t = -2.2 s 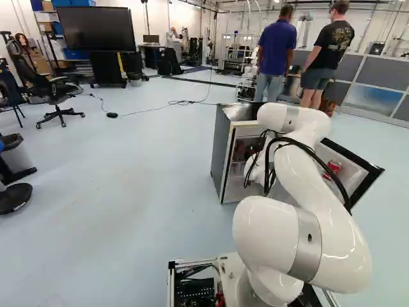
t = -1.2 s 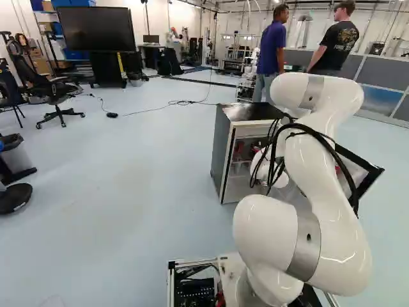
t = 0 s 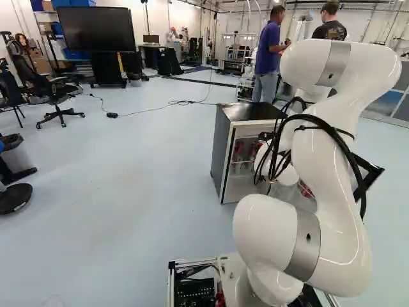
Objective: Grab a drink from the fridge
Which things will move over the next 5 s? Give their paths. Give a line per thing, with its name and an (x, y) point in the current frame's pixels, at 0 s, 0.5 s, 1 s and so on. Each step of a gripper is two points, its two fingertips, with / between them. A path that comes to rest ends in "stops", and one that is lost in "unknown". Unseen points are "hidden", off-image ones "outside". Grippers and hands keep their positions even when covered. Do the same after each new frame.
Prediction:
red soda can: (260, 149) (263, 144) (264, 139) (265, 134) (266, 129) (267, 124) (267, 119) (267, 114) (265, 112) (262, 112) (259, 112)
robot's right gripper: (257, 144)/(265, 145) (258, 139)/(266, 140) (260, 134)/(268, 134) (261, 128)/(270, 129) (263, 123)/(271, 123) (263, 119)/(272, 119) (263, 115)/(272, 115) (263, 109)/(271, 109) (261, 108)/(269, 108) (258, 108)/(266, 108) (256, 108)/(263, 108)

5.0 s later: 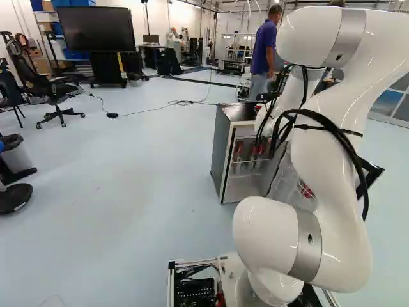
robot's right gripper: (256, 108)/(263, 108) (251, 108)/(266, 107) (249, 107)/(272, 106) (258, 103)/(282, 102) (270, 106)/(295, 106) (284, 108)/(312, 109) (304, 111)/(334, 118) (320, 116)/(350, 127) (330, 120)/(358, 136) (332, 126)/(357, 145) (333, 130)/(357, 148)

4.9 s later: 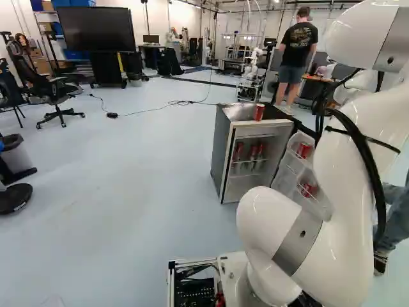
black mini fridge door: (316, 180) (316, 180) (316, 180) (316, 180) (311, 181) (301, 181) (298, 181) stops
robot's right gripper: (333, 129)/(357, 148) (333, 132)/(357, 150) (331, 138)/(352, 157) (327, 143)/(348, 161) (318, 148)/(340, 167) (312, 153)/(335, 172) (312, 153)/(335, 172) (313, 150)/(336, 170) (317, 150)/(341, 170) (323, 155)/(347, 176) (318, 158)/(342, 180)

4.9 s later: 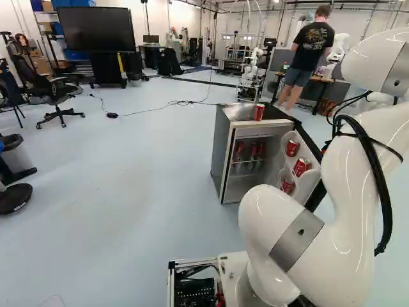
black mini fridge door: (298, 181) (290, 180) (281, 179) (273, 178) (269, 177) (266, 176) stops
robot's right gripper: (319, 158)/(344, 179) (312, 158)/(337, 179) (312, 155)/(336, 175) (305, 155)/(329, 175) (296, 157)/(321, 177) (288, 162)/(312, 182) (286, 162)/(310, 180) (284, 157)/(309, 174) (278, 156)/(303, 172) (270, 158)/(295, 172) (260, 159)/(287, 171)

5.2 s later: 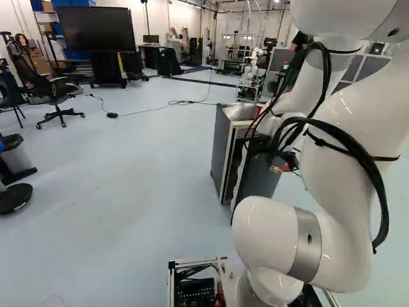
black mini fridge door: (263, 174) (261, 172) (260, 169) (259, 167) stops
robot's right gripper: (256, 158)/(282, 168) (247, 151)/(272, 158) (245, 145)/(269, 152) (244, 144)/(268, 150) (244, 143)/(267, 149) (243, 142)/(266, 148) (242, 141)/(265, 146) (241, 140)/(264, 145) (242, 141)/(265, 147) (244, 144)/(268, 150) (245, 139)/(270, 145)

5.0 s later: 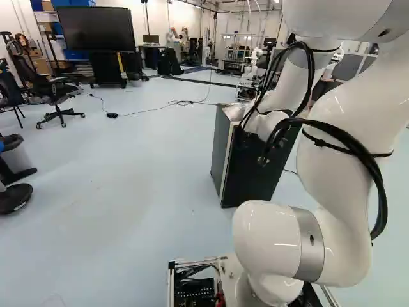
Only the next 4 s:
robot's right gripper: (245, 139)/(270, 145) (248, 126)/(273, 131) (250, 114)/(275, 119) (247, 107)/(271, 111) (245, 104)/(269, 108) (246, 106)/(269, 110) (248, 108)/(269, 111) (252, 108)/(263, 110) (255, 104)/(263, 105)

